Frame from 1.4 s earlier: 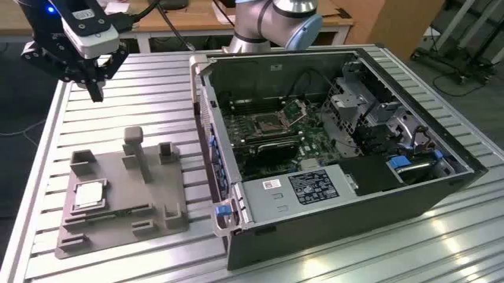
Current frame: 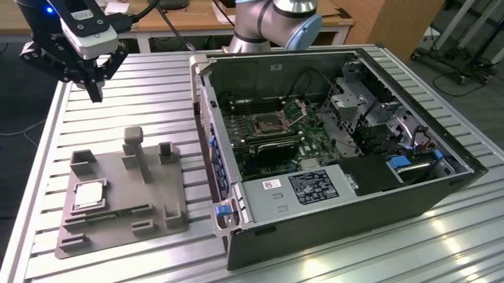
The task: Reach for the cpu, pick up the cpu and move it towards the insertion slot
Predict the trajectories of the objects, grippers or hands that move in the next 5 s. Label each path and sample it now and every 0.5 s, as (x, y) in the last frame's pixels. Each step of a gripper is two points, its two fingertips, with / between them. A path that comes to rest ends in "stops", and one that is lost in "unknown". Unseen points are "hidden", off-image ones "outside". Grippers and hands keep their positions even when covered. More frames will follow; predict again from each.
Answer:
gripper: (125, 132)/(125, 132) (125, 132)/(125, 132) (125, 132)/(125, 132) (124, 133)/(124, 133) (120, 133)/(120, 133) (115, 134)/(115, 134) (109, 135)/(109, 135) (104, 135)/(103, 135) (100, 136)/(100, 136) stops

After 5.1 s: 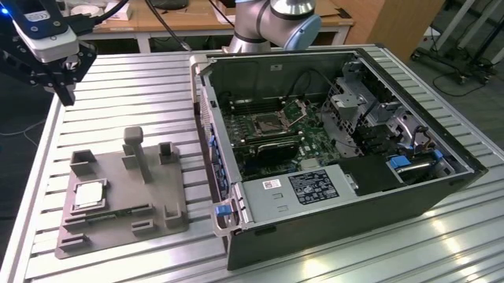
gripper: (100, 136)/(99, 136) (99, 141)/(98, 141) (100, 149)/(94, 150) (104, 154)/(84, 157) (109, 157)/(78, 162) (112, 158)/(74, 164) stops

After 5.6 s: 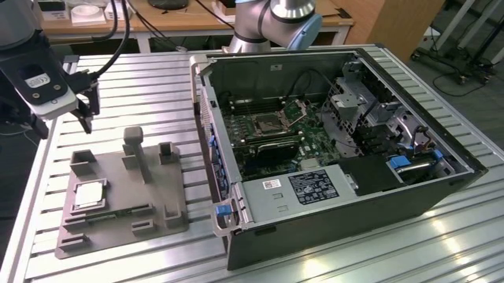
gripper: (115, 161)/(78, 167) (116, 163)/(80, 169) (116, 166)/(81, 172) (118, 171)/(82, 177) (118, 175)/(82, 181) (118, 177)/(82, 184) (119, 181)/(84, 187) (120, 185)/(85, 192) (121, 189)/(87, 196) (122, 192)/(88, 199) (123, 196)/(90, 203)

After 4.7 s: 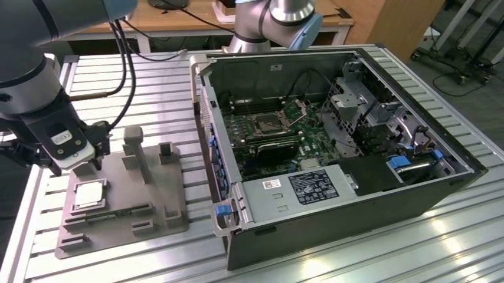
gripper: (122, 194)/(89, 200) (123, 197)/(90, 204) (124, 201)/(92, 207) (126, 205)/(93, 212) (126, 207)/(94, 214) (127, 207)/(94, 214) (128, 209)/(93, 216) (129, 211)/(94, 219) stops

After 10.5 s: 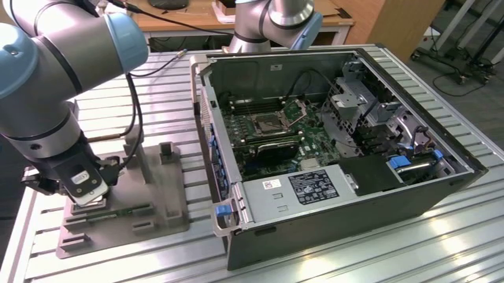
silver square CPU: (90, 193) (88, 191) (87, 190) (86, 189) (86, 188) (85, 187) (85, 186) stops

